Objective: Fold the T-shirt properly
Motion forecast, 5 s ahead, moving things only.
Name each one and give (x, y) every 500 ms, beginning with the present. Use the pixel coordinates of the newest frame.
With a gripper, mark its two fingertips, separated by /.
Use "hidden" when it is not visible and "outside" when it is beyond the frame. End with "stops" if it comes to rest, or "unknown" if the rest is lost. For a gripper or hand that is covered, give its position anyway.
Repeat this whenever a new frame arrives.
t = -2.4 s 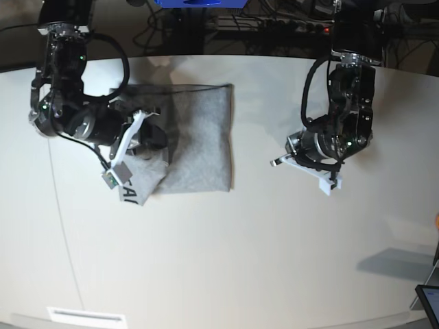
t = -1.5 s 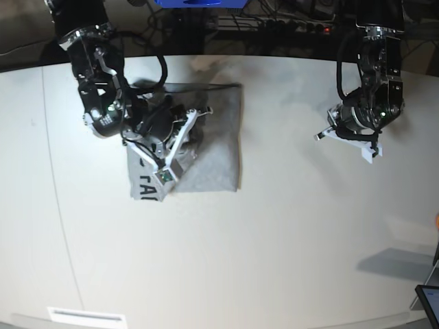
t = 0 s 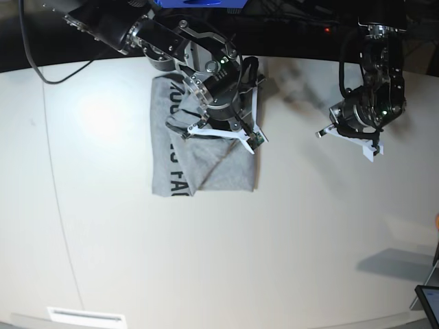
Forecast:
grey printed T-shirt: (204, 134) (213, 130) (218, 127) stops
robot's left gripper: (328, 118)/(328, 118) (329, 120)/(328, 120) (329, 118)/(329, 118) (339, 119)/(339, 119) (405, 113)/(405, 113) (414, 92)/(414, 93) stops
robot's right gripper: (229, 128)/(227, 129) (246, 113)/(241, 118) (274, 96)/(249, 123) (227, 153)/(193, 169) (190, 147)/(186, 147) (190, 117)/(174, 117) (195, 115)/(176, 116) (197, 109)/(178, 110) (197, 104)/(178, 105) (194, 107)/(192, 107) (227, 114)/(225, 115)

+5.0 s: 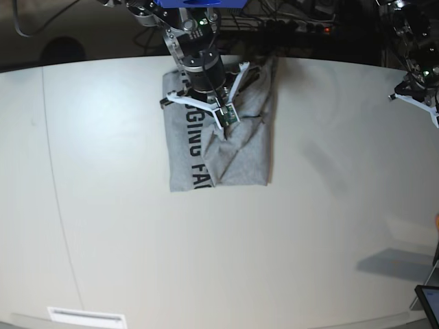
robot's left gripper: (413, 92)/(413, 92) (413, 87)/(413, 87) (402, 81)/(402, 81) (403, 79)/(403, 79) (403, 79)/(403, 79) (403, 79)/(403, 79) (403, 79)/(403, 79) (403, 80)/(403, 80) (372, 80)/(371, 80) (319, 50)/(319, 50) (264, 48)/(264, 48)
robot's right gripper: (227, 114)/(225, 115) (262, 136)/(260, 137) (269, 142)/(267, 143) (274, 149)/(272, 150) (287, 139)/(286, 140) (286, 159)/(285, 161) (289, 161)/(283, 170) (249, 185)/(240, 194) (170, 164)/(169, 164) (147, 149)/(146, 149) (114, 139)/(113, 139)

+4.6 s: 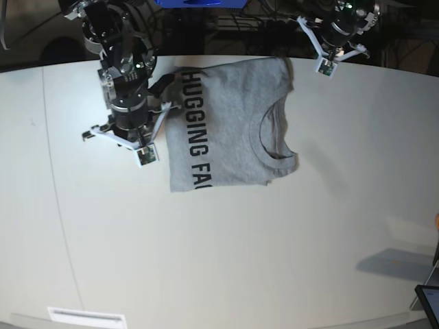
robot's left gripper: (308, 50)/(308, 50) (262, 49)/(262, 49) (257, 61)/(256, 60) (276, 70)/(276, 70) (289, 87)/(289, 87) (293, 89)/(293, 89) (298, 69)/(298, 68) (285, 66)/(285, 66) (272, 82)/(272, 82) (283, 93)/(283, 92) (293, 108)/(293, 108)
robot's right gripper: (135, 149)/(135, 149) (115, 139)/(115, 139) (115, 136)/(115, 136) (109, 130)/(109, 130) (123, 112)/(123, 112) (130, 102)/(130, 102) (130, 104)/(130, 104) (131, 111)/(131, 111) (131, 111)/(130, 111) (131, 108)/(131, 109) (132, 105)/(132, 105)

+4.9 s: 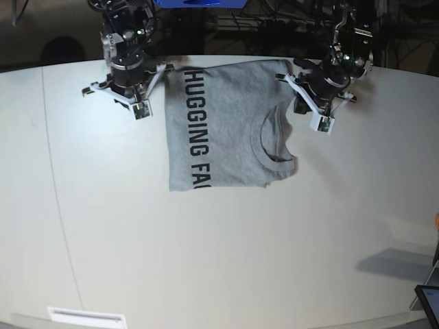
grey printed T-shirt: (228, 125) (228, 125) (228, 125) (228, 127) (226, 134) (220, 142) (211, 150) (202, 158) (195, 165) stops
robot's left gripper: (293, 105)/(293, 105) (323, 89)/(323, 89) (305, 70)/(305, 70) (281, 82)/(281, 82) (285, 100)/(284, 99) (290, 131)/(290, 131) (261, 172)/(261, 172) (234, 197)/(234, 197) (229, 217)/(229, 217) (283, 184)/(283, 184) (284, 150)/(284, 150)
robot's right gripper: (132, 105)/(132, 105) (132, 104)/(132, 104) (132, 104)/(132, 104) (134, 101)/(133, 101) (164, 88)/(164, 88) (183, 81)/(182, 81) (193, 81)/(193, 81) (198, 83)/(198, 83) (196, 85)/(195, 85) (164, 82)/(164, 82) (132, 115)/(132, 115)

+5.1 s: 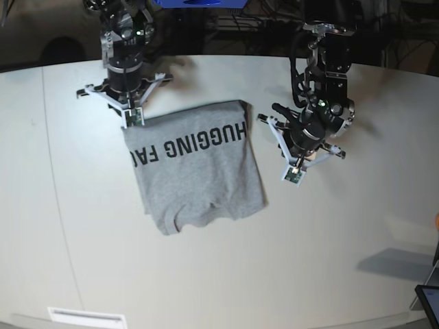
robot's left gripper: (284, 148)/(284, 148) (279, 144)/(279, 144) (275, 166)/(275, 166) (253, 189)/(253, 189) (232, 200)/(232, 200) (273, 222)/(273, 222) (239, 154)/(239, 154) (241, 141)/(241, 141) (234, 119)/(234, 119) (249, 136)/(249, 136) (249, 151)/(249, 151)
robot's right gripper: (126, 118)/(125, 118) (116, 144)/(115, 144) (135, 140)/(134, 140) (135, 123)/(135, 124) (135, 116)/(135, 116) (119, 147)/(118, 147) (152, 130)/(152, 130) (152, 119)/(152, 119) (159, 114)/(159, 114) (160, 119)/(159, 119) (126, 151)/(125, 151)

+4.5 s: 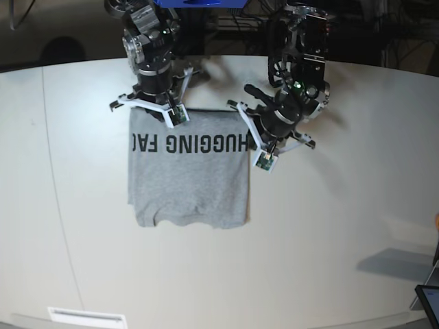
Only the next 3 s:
robot's left gripper: (249, 141)/(249, 140) (247, 152)/(247, 151) (240, 96)/(240, 96) (260, 43)/(260, 43) outside outside (254, 12)/(254, 11)
robot's right gripper: (159, 120)/(159, 120) (124, 150)/(124, 150) (78, 92)/(78, 92) (71, 17)/(71, 17) outside outside (128, 3)/(128, 3)

